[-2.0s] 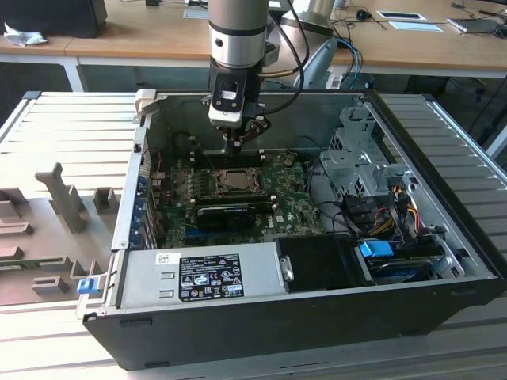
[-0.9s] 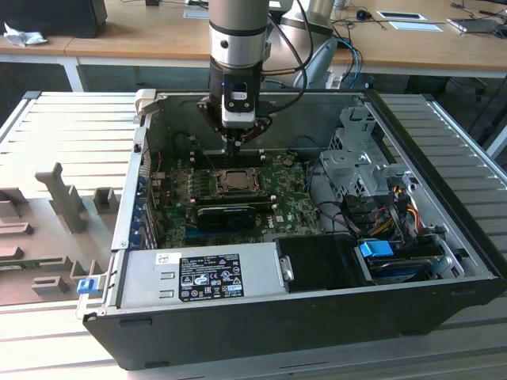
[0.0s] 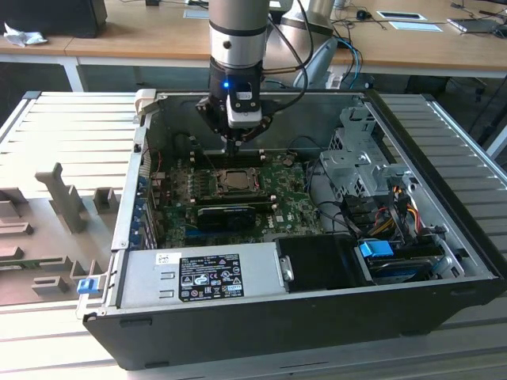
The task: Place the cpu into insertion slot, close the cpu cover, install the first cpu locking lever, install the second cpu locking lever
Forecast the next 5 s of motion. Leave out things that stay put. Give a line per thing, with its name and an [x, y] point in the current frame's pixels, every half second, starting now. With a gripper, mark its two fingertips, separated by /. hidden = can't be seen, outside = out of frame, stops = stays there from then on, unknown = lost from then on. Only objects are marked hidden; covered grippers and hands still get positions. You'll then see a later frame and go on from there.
gripper: [233, 160]/[233, 159] [233, 160]/[233, 160] [232, 160]/[231, 160] [228, 160]/[228, 160] [224, 161]/[224, 161] stops

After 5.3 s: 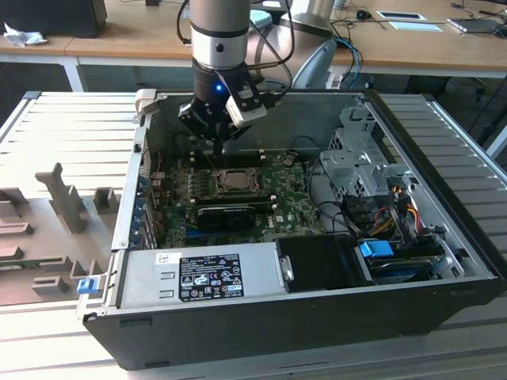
metal cpu locking lever: [210, 161] [210, 161] [210, 161] [210, 161] [210, 161] [210, 161] [210, 161] [221, 162] [233, 162] stops
gripper: [219, 161]/[219, 161] [212, 163]/[212, 163] [206, 164]/[206, 164] [207, 164]/[207, 164] [202, 165]/[202, 165] [197, 165]/[197, 165] [194, 161]/[194, 161] [195, 158]/[195, 158] [199, 158]/[198, 158] stops

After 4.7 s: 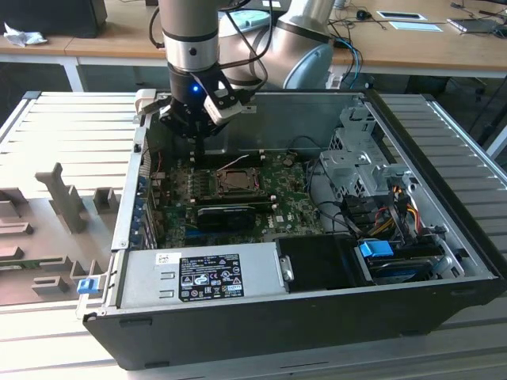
gripper: [200, 158]/[200, 158] [201, 158]/[200, 158] [201, 158]/[201, 158] [201, 158]/[201, 158] [201, 158]/[201, 158] [203, 160]/[202, 160] [206, 161]/[206, 161] [213, 161]/[213, 161] [217, 161]/[216, 161] stops

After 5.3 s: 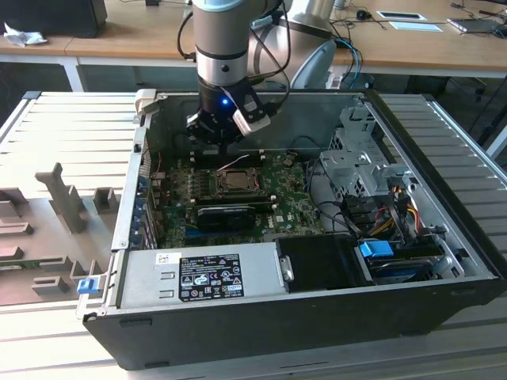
gripper: [224, 162]/[224, 162] [228, 163]/[228, 163] [234, 163]/[233, 163] [236, 162]/[235, 162] [239, 163]/[239, 163] [242, 165]/[241, 165] [243, 168]/[243, 168] stops

